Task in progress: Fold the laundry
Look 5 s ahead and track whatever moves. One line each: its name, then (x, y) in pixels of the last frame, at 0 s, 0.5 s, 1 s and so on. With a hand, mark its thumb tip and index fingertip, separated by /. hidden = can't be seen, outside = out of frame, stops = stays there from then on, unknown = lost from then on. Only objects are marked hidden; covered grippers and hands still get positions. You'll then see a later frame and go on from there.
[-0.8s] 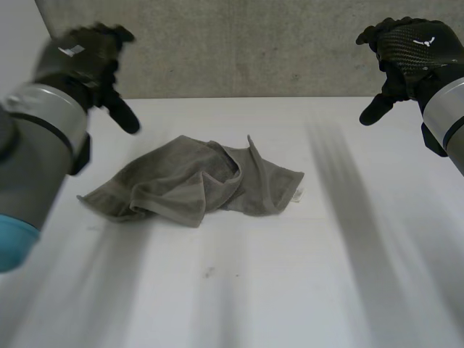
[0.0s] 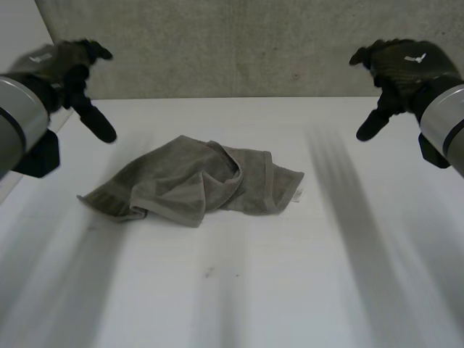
gray towel: (197, 181) (200, 189) (203, 197) (207, 205) (210, 209) (213, 213) (215, 213) (191, 196) (168, 187) (158, 191) (157, 193)
left robot hand: (111, 138)/(110, 57) (124, 132)/(128, 71) (138, 126)/(145, 86) (151, 132)/(162, 107) (166, 187)/(177, 159) (180, 242)/(192, 210) (189, 279)/(202, 240) (149, 188)/(159, 160) (123, 148)/(141, 120) (108, 153)/(131, 120) (103, 154)/(127, 121)
right robot hand: (360, 137)/(351, 63) (330, 149)/(313, 82) (300, 160)/(276, 100) (278, 174)/(249, 119) (292, 195)/(263, 140) (306, 215)/(277, 160) (318, 229)/(290, 173) (307, 203)/(276, 148) (243, 201)/(211, 147) (217, 193)/(197, 161) (214, 176)/(193, 154)

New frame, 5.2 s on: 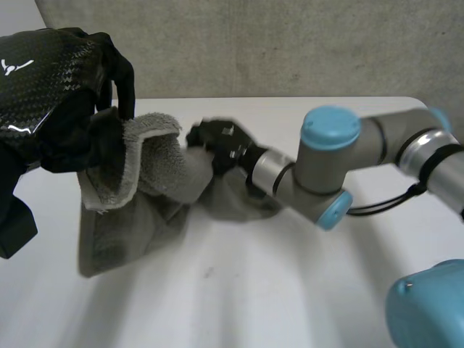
gray towel: (158, 192) (234, 163) (259, 216) (259, 216) (266, 210) (273, 205) (344, 200) (332, 221) (332, 224) (328, 215) (289, 184)
left robot hand: (104, 152)/(126, 120) (142, 157)/(151, 143) (158, 212)/(167, 202) (157, 227)/(168, 215) (150, 217)/(161, 205) (142, 208)/(153, 196) (75, 138)/(89, 128) (192, 283)/(215, 223) (208, 270)/(227, 232) (183, 231)/(197, 209) (97, 178)/(109, 165)
right robot hand: (216, 167)/(190, 146) (297, 173)/(277, 148) (344, 200)/(323, 155) (341, 204)/(319, 171) (361, 182)/(344, 157) (381, 160)/(368, 143) (460, 105)/(445, 98) (412, 163)/(399, 151) (404, 181)/(389, 167) (415, 175)/(402, 162) (444, 142)/(430, 130)

